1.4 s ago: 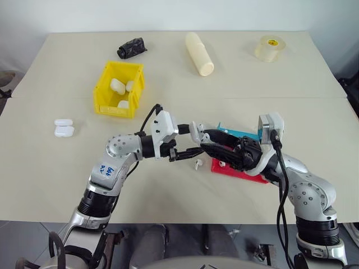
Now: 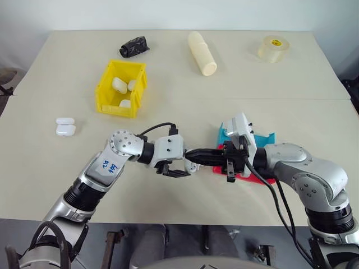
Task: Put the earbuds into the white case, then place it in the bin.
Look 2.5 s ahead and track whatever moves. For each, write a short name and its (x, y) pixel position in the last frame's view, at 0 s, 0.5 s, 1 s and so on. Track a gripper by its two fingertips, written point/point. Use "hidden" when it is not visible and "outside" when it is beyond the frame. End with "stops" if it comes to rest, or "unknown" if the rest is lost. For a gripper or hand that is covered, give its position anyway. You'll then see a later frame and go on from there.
white earbud charging case: (192, 161) (191, 161) (186, 153) (158, 118) (105, 91) hidden
left gripper: (191, 174)/(190, 151) (191, 173)/(190, 151) (187, 164)/(184, 144) (168, 128)/(153, 114) (117, 96)/(98, 92) (128, 86)/(104, 80)
right gripper: (185, 156)/(186, 154) (185, 161)/(186, 158) (210, 161)/(212, 156) (223, 150)/(233, 129) (222, 152)/(236, 127) (220, 149)/(236, 124)

